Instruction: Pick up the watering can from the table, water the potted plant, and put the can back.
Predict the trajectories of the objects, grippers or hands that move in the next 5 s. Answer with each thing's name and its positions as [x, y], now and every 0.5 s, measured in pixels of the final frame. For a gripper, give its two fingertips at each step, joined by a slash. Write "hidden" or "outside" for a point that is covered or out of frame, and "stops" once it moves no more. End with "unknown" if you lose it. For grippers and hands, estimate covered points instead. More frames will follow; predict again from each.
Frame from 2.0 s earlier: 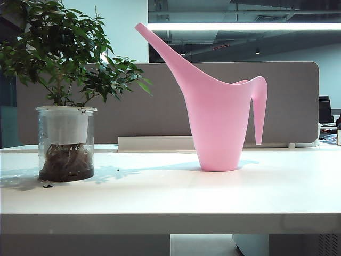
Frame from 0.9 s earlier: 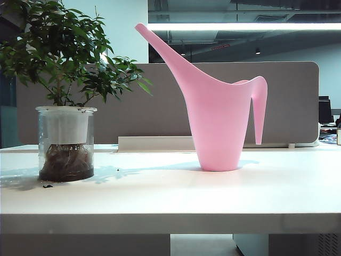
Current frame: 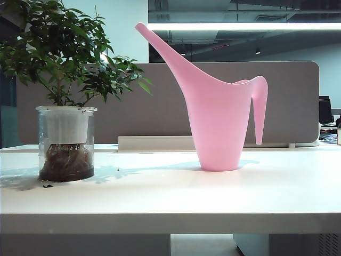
pink watering can: [214, 106] [214, 106] [214, 106] [214, 106] [214, 106] [214, 106] [213, 101] [217, 72] [187, 25] [185, 40] [183, 37]
robot's right gripper: outside outside [269, 30]/[275, 30] [259, 89]/[273, 88] [263, 105]/[278, 105] [251, 105]/[265, 103] [243, 103]/[250, 102] [256, 41]/[264, 38] outside outside outside

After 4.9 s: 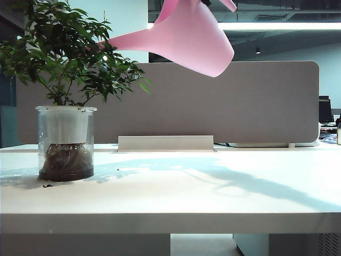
pink watering can: [182, 36] [187, 43] [208, 57] [215, 99] [208, 108] stops
robot's right gripper: outside outside [239, 38]/[248, 35] [254, 84]/[263, 83] [249, 100]/[258, 100] [243, 101]/[260, 100] [248, 98]/[272, 98] [294, 53]/[295, 53] [330, 46]/[331, 47] outside [333, 123]/[334, 123]

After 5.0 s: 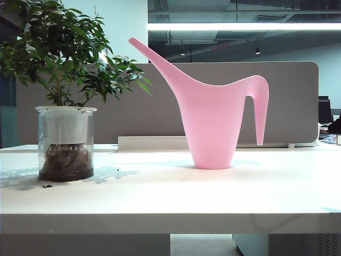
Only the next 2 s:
robot's right gripper: [332, 124]/[333, 124] outside outside outside outside

